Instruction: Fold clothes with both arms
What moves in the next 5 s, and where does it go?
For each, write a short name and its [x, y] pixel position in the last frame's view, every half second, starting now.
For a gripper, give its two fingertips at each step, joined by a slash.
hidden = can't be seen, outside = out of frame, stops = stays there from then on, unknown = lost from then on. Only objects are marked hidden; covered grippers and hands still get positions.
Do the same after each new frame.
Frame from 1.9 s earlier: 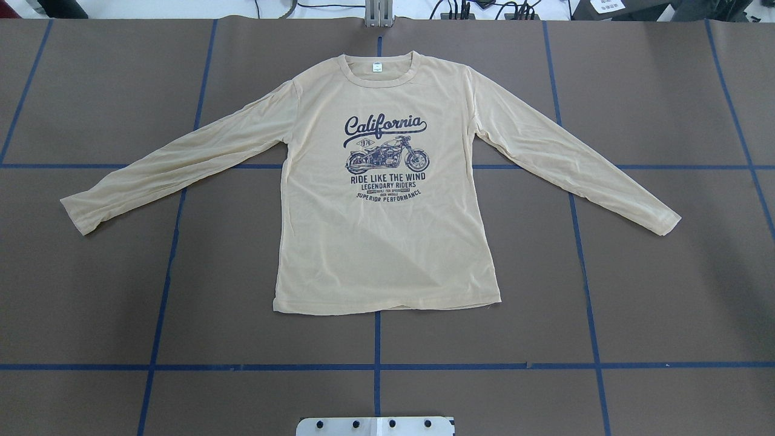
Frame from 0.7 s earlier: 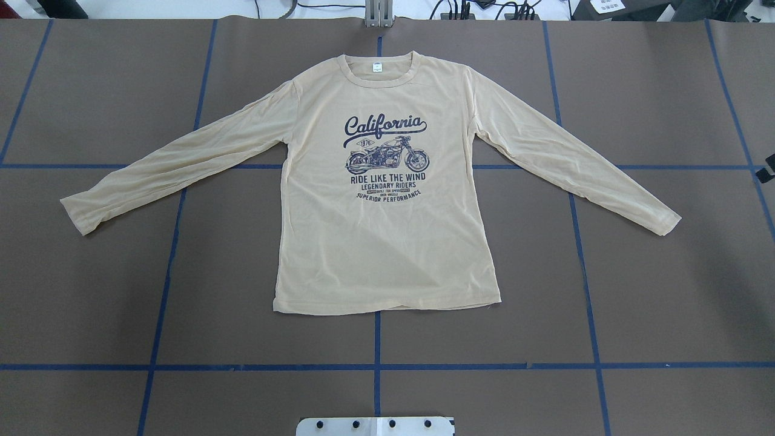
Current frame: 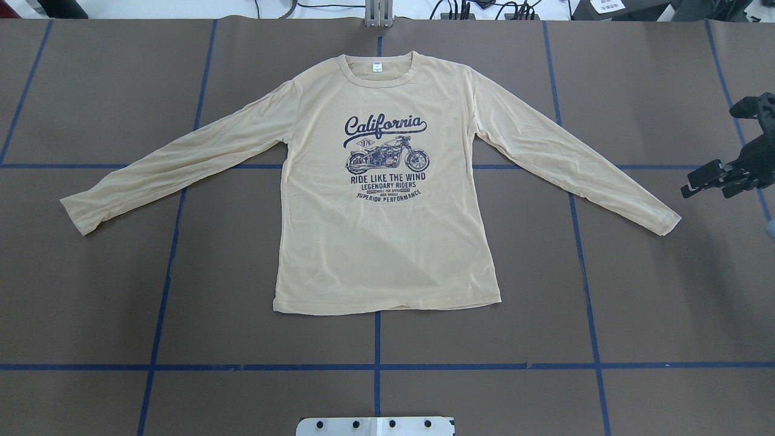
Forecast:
cream long-sleeve shirt: [378, 179] [378, 179] [378, 179] [378, 179] [378, 179] [378, 179] [378, 179] [374, 179] [367, 178] [360, 179] [356, 180]
robot's right gripper: [683, 194]/[722, 194] [656, 201]/[693, 207] [658, 205]/[694, 212] [660, 210]/[693, 216] [661, 215]/[686, 221] [669, 219]/[674, 220] [669, 216]/[670, 216] [639, 159]/[639, 159] [549, 109]/[549, 109] [460, 92]/[460, 92] [387, 75]/[387, 75]

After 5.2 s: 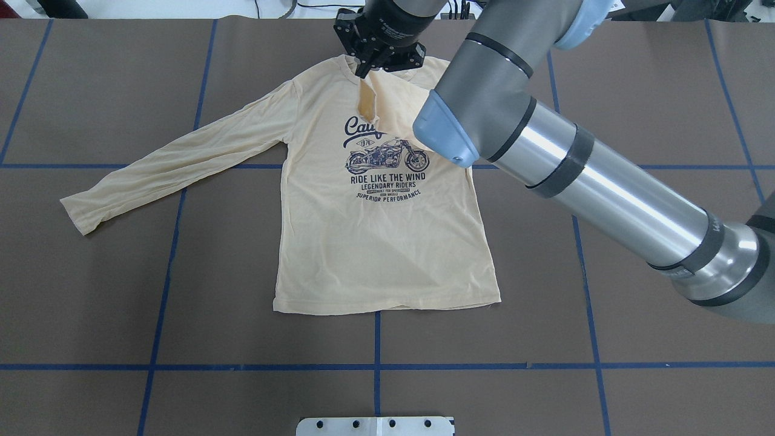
robot's left gripper: outside outside outside outside outside outside/[14, 173] [14, 185]/[44, 197] [42, 190]/[68, 202] [56, 192]/[77, 201] [65, 198]/[76, 204] [74, 199]/[74, 200]
robot's right gripper: [351, 75]/[351, 75] [311, 129]/[311, 129] [298, 137]/[301, 137] [246, 111]/[282, 122] [271, 81]/[322, 103] [412, 95]/[457, 119] [521, 113]/[564, 134] [562, 118]/[604, 139] [565, 120]/[608, 141] stops

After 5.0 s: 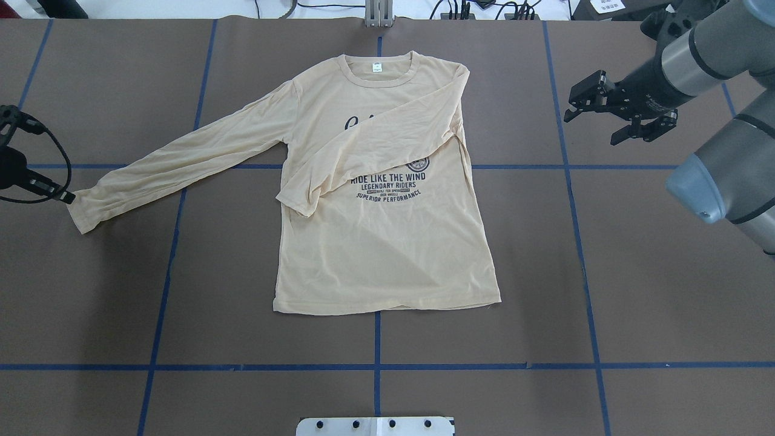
cream long-sleeve shirt: [352, 183] [356, 182] [362, 179] [371, 180] [381, 185] stops
robot's left gripper: [73, 200]/[73, 200] [99, 173]/[99, 173] [185, 92]/[185, 92] [282, 38]/[282, 38] [403, 35]/[403, 34] [443, 39]/[443, 39] [460, 41]/[460, 41] [455, 53]/[472, 43] [416, 69]/[462, 44] [335, 109]/[376, 88] [284, 133]/[324, 118]
robot's right gripper: [567, 119]/[610, 140] [589, 121]/[632, 142] [630, 126]/[674, 141] [659, 129]/[703, 141] [664, 128]/[709, 141] [670, 128]/[715, 139] [671, 129]/[716, 140] [669, 127]/[714, 138] [650, 129]/[694, 144] [571, 171]/[614, 196] [492, 263]/[529, 293]

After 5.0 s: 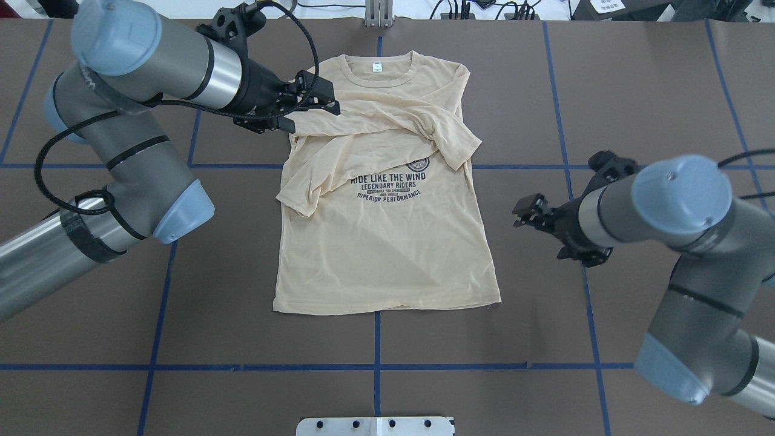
robot's left gripper: [285, 132]/[326, 117] [278, 135]/[319, 120] [278, 137]/[318, 122] [279, 139]/[319, 124] [279, 140]/[319, 125] [279, 140]/[319, 125] [280, 142]/[320, 126] [274, 175]/[313, 155] [278, 252]/[313, 232] [269, 299]/[302, 283] [274, 313]/[302, 300]
robot's right gripper: [496, 255]/[534, 285] [478, 304]/[512, 334] [481, 291]/[514, 321] [480, 285]/[513, 314] [479, 285]/[508, 310] [483, 287]/[505, 306] [494, 294]/[494, 294] [504, 304]/[504, 304] [506, 316]/[506, 316] stops

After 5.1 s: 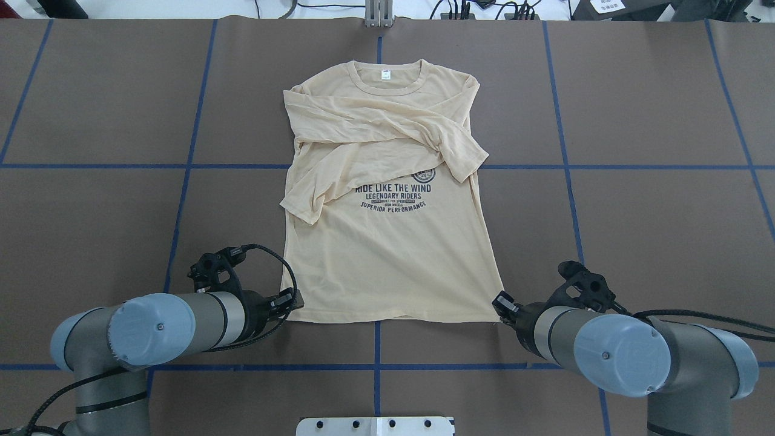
cream long-sleeve shirt: [387, 196] [387, 196] [385, 206] [383, 223] [383, 213] [380, 181] [377, 169] [377, 163] [376, 158] stops
robot's left gripper: [277, 312]/[301, 301] [281, 311]/[297, 304] [284, 311]/[285, 311] [264, 336]/[265, 335] [263, 281]/[264, 280] [264, 196]/[265, 196] [253, 156]/[254, 156] [264, 131]/[265, 130] [271, 112]/[272, 111] [270, 107]/[270, 106] [271, 104]/[272, 103]
robot's right gripper: [505, 317]/[506, 317] [505, 317]/[506, 317] [506, 316]/[506, 316] [524, 327]/[524, 328] [528, 283]/[528, 283] [501, 192]/[501, 192] [500, 125]/[500, 125] [488, 105]/[489, 105] [476, 100]/[476, 100] [469, 104]/[469, 104] [466, 104]/[466, 104]

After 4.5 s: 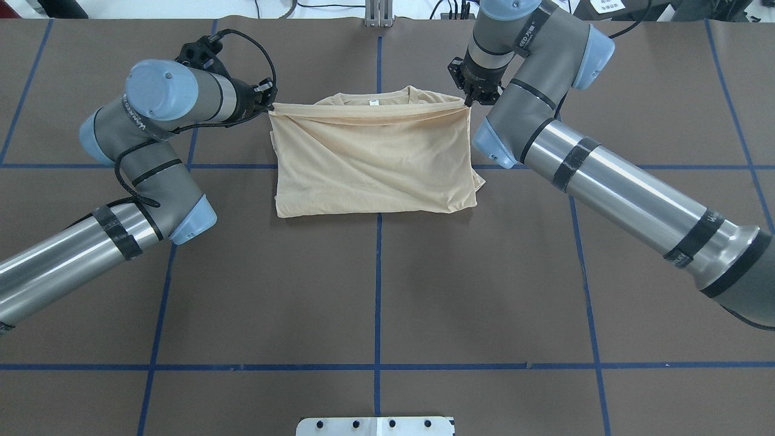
cream long-sleeve shirt: [374, 154] [374, 154] [374, 155] [374, 155] [374, 155] [374, 155] [374, 155] [374, 155] [376, 156] [379, 157] [393, 170]
robot's left gripper: [270, 107]/[270, 106] [271, 104]/[272, 103] [264, 109]/[277, 100] [267, 102]/[280, 92] stops
robot's right gripper: [469, 104]/[469, 104] [466, 104]/[466, 104] [457, 98]/[468, 105] [457, 84]/[487, 107] [486, 124]/[515, 153] [462, 171]/[491, 195] [453, 195]/[481, 215] [464, 206]/[469, 210] [468, 202]/[468, 202] [474, 198]/[474, 198] [489, 218]/[489, 218]

